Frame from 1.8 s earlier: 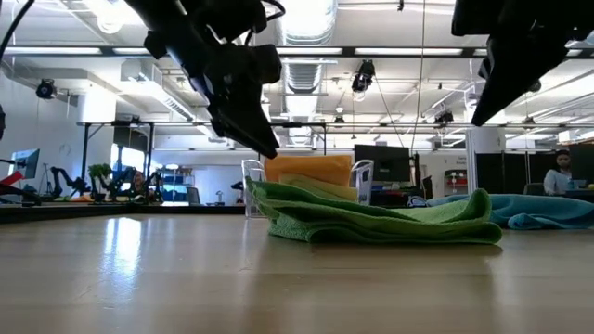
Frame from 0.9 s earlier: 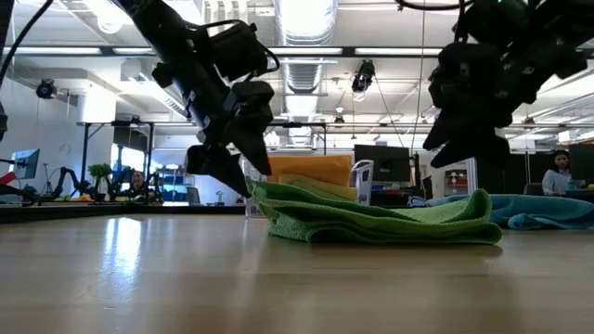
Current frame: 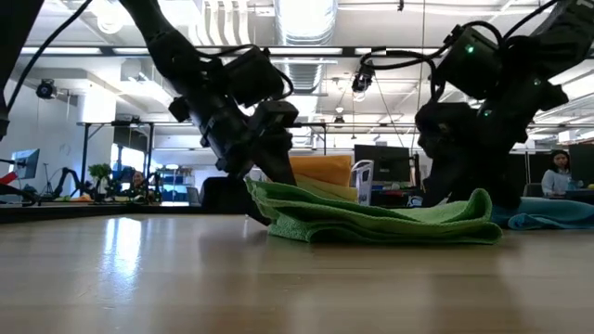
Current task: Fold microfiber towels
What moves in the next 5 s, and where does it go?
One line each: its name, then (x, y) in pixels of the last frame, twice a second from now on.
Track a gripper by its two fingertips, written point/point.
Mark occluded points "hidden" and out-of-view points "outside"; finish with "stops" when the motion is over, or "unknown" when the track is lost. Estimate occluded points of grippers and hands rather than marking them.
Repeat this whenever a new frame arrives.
green microfiber towel: (373, 216) (372, 216) (368, 216) (366, 218) (366, 219) (371, 219) (363, 208) (334, 186) (314, 167) (315, 147) (311, 121)
robot's left gripper: (273, 224)/(294, 200) (283, 226)/(300, 206) (303, 208)/(308, 201) (306, 204)/(309, 201) (290, 220)/(301, 204) (284, 222)/(291, 212) (295, 199)/(295, 198) (292, 150)/(292, 149) (282, 135)/(283, 134) (284, 118)/(285, 117) (287, 88)/(287, 88)
robot's right gripper: (426, 212)/(439, 226) (421, 219)/(432, 234) (412, 214)/(413, 215) (411, 212)/(411, 212) (410, 211)/(410, 211) (409, 210)/(409, 210) (404, 195)/(404, 195) (370, 138)/(370, 138) (341, 119)/(341, 119) (332, 117)/(332, 117) (333, 91)/(333, 91)

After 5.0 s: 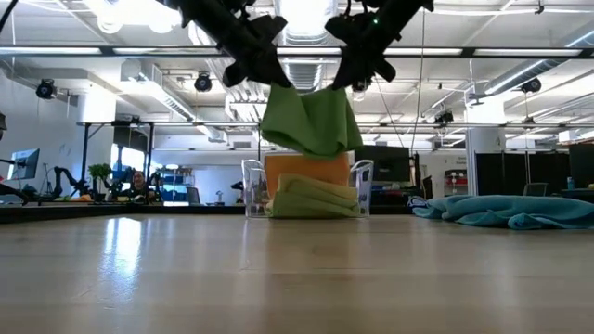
green microfiber towel: (311, 121) (309, 115) (304, 117) (298, 130) (299, 150) (303, 163) (305, 166) (307, 173) (311, 179) stops
robot's left gripper: (287, 88)/(287, 88) (282, 88)/(283, 88) (274, 85)/(274, 84) (276, 102)/(276, 103) (280, 121)/(281, 121) (282, 134)/(282, 134) (275, 135)/(276, 135) (272, 147)/(272, 147) (271, 157)/(271, 157) (271, 157)/(273, 156) (271, 150)/(273, 150)
robot's right gripper: (333, 91)/(333, 91) (335, 95)/(335, 95) (331, 89)/(331, 89) (326, 101)/(326, 101) (323, 123)/(323, 123) (331, 144)/(331, 144) (339, 141)/(339, 141) (347, 149)/(347, 149) (354, 157)/(354, 157) stops

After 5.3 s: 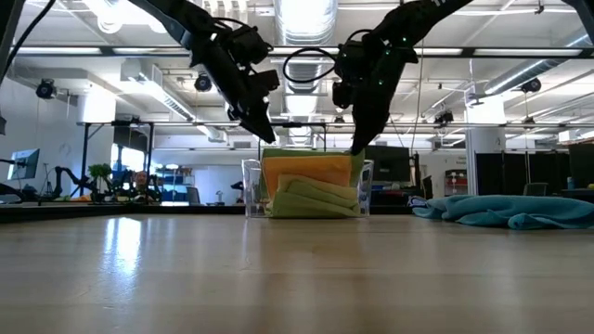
blue microfiber towel: (510, 212) (510, 212) (510, 212) (510, 212) (510, 212) (510, 212) (510, 212) (510, 212) (500, 210) (472, 202) (438, 182)
robot's left gripper: (270, 141)/(272, 141) (268, 133)/(271, 132) (263, 126)/(266, 125) (247, 131)/(249, 129) (247, 126)/(249, 125) (247, 126)/(249, 125) (250, 125)/(251, 123) (250, 125)/(251, 123) (250, 125)/(252, 123) (250, 125)/(252, 124) (237, 135)/(239, 135)
robot's right gripper: (354, 155)/(354, 155) (357, 156)/(357, 157) (354, 146)/(356, 150) (394, 122)/(398, 128) (444, 147)/(450, 152) (465, 190)/(474, 193) (479, 209)/(490, 211) (488, 229)/(497, 229) (498, 227)/(498, 227) (427, 163)/(427, 163) (411, 95)/(411, 95)

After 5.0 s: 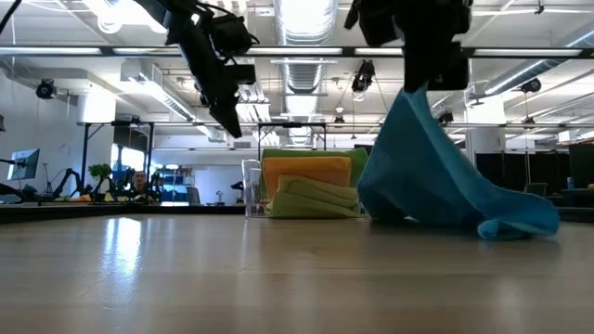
blue microfiber towel: (438, 182) (478, 162) (495, 146) (481, 136) (466, 125) (439, 131) (405, 135) (373, 120) (382, 119) (387, 117) (393, 116)
robot's left gripper: (237, 135)/(239, 135) (241, 148)/(241, 142) (288, 134)/(277, 138) (286, 140)/(270, 148) (308, 98)/(291, 94) (332, 33)/(314, 19) (331, 45)/(312, 28) (329, 50)/(315, 39) (289, 102)/(283, 100) (264, 132)/(262, 132) (228, 106)/(228, 106)
robot's right gripper: (411, 95)/(411, 95) (481, 33)/(481, 33) outside outside outside outside outside outside outside outside outside

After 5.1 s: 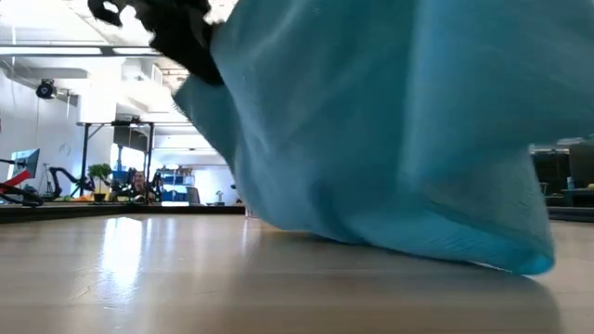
blue microfiber towel: (394, 116) (358, 112) (321, 108) (298, 93) (296, 64) (296, 135) (291, 200) (272, 205) (255, 203) (239, 203) (231, 213)
robot's left gripper: (224, 87)/(224, 87) (178, 7)/(178, 7) outside outside outside outside (156, 92)/(156, 92) (161, 153)/(161, 153) (126, 147)/(126, 147) (59, 166)/(59, 166) (37, 165)/(37, 165)
robot's right gripper: outside outside outside outside outside outside (421, 79)/(421, 79) (398, 111)/(398, 111) (398, 131)/(398, 131) (429, 162)/(429, 162) (433, 201)/(433, 201)

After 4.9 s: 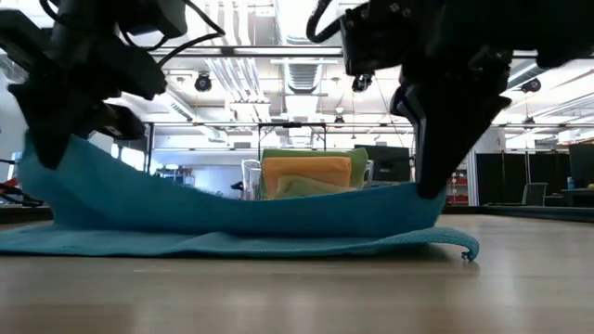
blue microfiber towel: (232, 213) (229, 212) (227, 221) (227, 233) (227, 233) (227, 233) (227, 232) (227, 232) (258, 229) (288, 225) (288, 225)
robot's left gripper: (53, 168)/(53, 168) (0, 160)/(0, 160) outside (8, 165)/outside (69, 171)/(47, 162) (116, 134)/(101, 127) (155, 115)/(148, 113) (171, 118)/(166, 118) (175, 124)/(170, 125) (175, 126)/(170, 127) (179, 125)/(175, 125)
robot's right gripper: (427, 195)/(427, 195) (446, 200)/(446, 200) (457, 207)/(457, 207) (462, 201)/(451, 201) (487, 139)/(481, 142) (371, 167)/(372, 168) (383, 205)/(383, 205) (391, 238)/(391, 238) (401, 231)/(401, 231) (388, 193)/(388, 193) (279, 158)/(279, 158)

